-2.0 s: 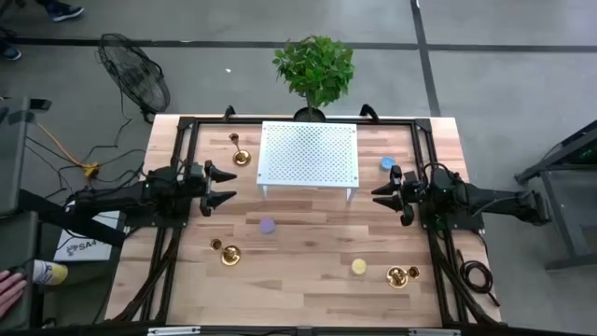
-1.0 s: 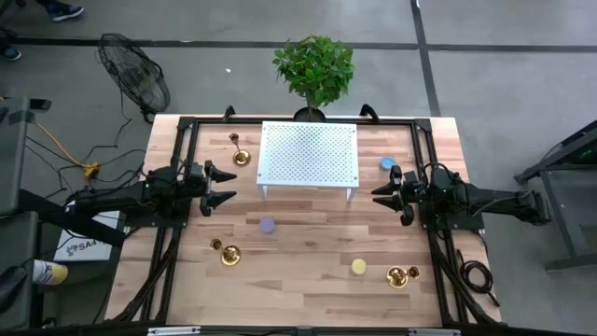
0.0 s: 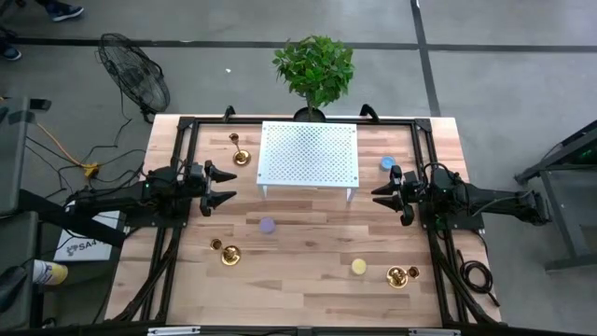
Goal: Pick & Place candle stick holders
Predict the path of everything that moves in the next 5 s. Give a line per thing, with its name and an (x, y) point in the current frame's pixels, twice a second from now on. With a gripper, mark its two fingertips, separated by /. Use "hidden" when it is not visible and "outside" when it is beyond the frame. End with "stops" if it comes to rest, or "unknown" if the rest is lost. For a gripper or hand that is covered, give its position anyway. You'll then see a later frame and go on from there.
robot's left gripper: (237, 178)/(237, 194) (237, 178)/(237, 194) (237, 180)/(236, 194) (228, 184)/(225, 200) (222, 206)/(212, 222) (219, 214)/(209, 228) (214, 220)/(205, 233) (217, 217)/(206, 231) (221, 208)/(210, 224) (224, 203)/(213, 218) (221, 208)/(206, 223)

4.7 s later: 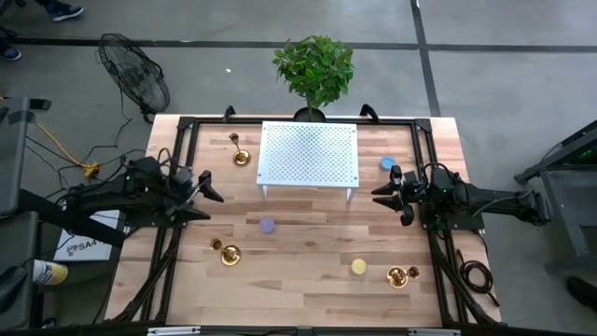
robot's left gripper: (223, 202)/(211, 218) (222, 206)/(207, 222) (207, 196)/(194, 214) (227, 193)/(218, 211) (233, 200)/(224, 219) (226, 221)/(218, 243) (216, 230)/(208, 251) (221, 232)/(217, 253) (223, 232)/(220, 253) (224, 232)/(220, 254) (226, 237)/(224, 257)

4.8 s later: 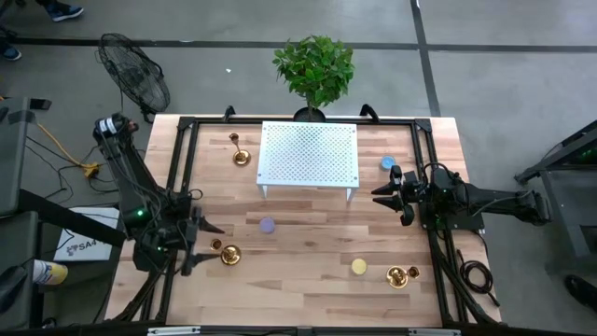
gold candlestick holder: (226, 252) (226, 252) (226, 252) (226, 250) (228, 246) (230, 213) (239, 164) (250, 142) (263, 127) (273, 116) (275, 115)
robot's left gripper: (225, 234)/(222, 256) (226, 239)/(224, 254) (226, 240)/(225, 250) (226, 241)/(225, 248) (226, 235)/(226, 243) (221, 206)/(222, 215) (231, 146)/(235, 154) (253, 103)/(257, 109) (276, 89)/(281, 94) stops

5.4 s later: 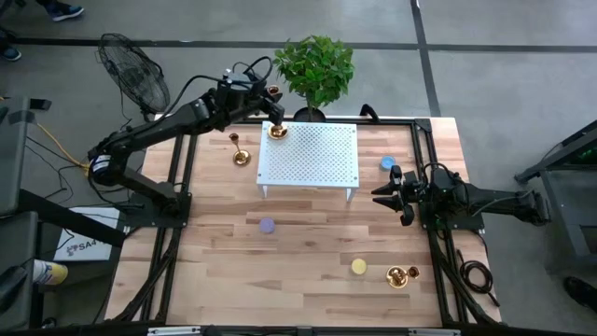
robot's left gripper: (275, 90)/(280, 94) (277, 94)/(282, 97) (277, 99)/(285, 106) (270, 95)/(282, 106) (266, 97)/(278, 109) (257, 97)/(269, 108) (232, 106)/(245, 116) (223, 113)/(238, 123) (223, 113)/(237, 122) (220, 130)/(232, 139) (203, 145)/(215, 152)

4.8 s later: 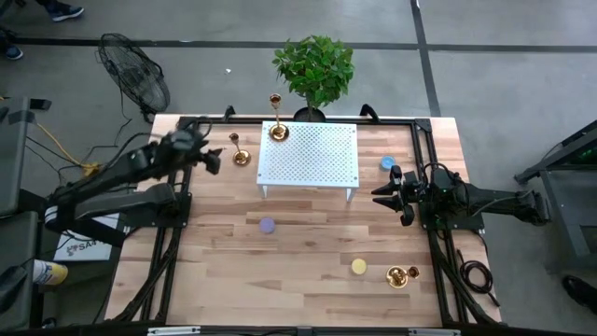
robot's left gripper: (208, 141)/(220, 149) (208, 148)/(220, 155) (217, 149)/(228, 158) (219, 146)/(231, 157) (223, 140)/(235, 150) (225, 138)/(238, 146) (227, 136)/(241, 142) (234, 132)/(247, 138) (238, 133)/(244, 136) (236, 132)/(242, 135) (229, 123)/(235, 126)

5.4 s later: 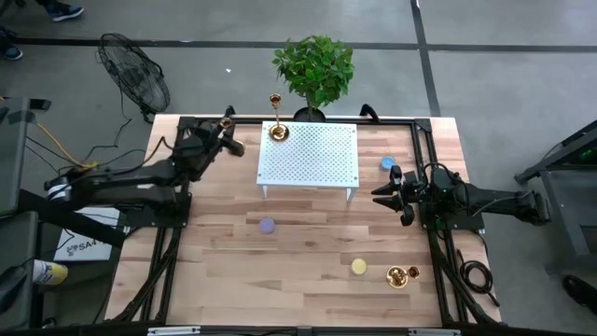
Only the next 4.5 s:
gold candlestick holder: (232, 138) (235, 130) (246, 138) (260, 154) (267, 160) (268, 151) (274, 140) (272, 143) stops
robot's left gripper: (229, 117)/(235, 120) (231, 106)/(237, 109) (246, 114)/(250, 119) (257, 138)/(262, 143) (269, 138)/(275, 143) (267, 128)/(273, 132) (273, 118)/(279, 123) (271, 122)/(277, 126) (273, 126)/(278, 130) (274, 126)/(279, 132)

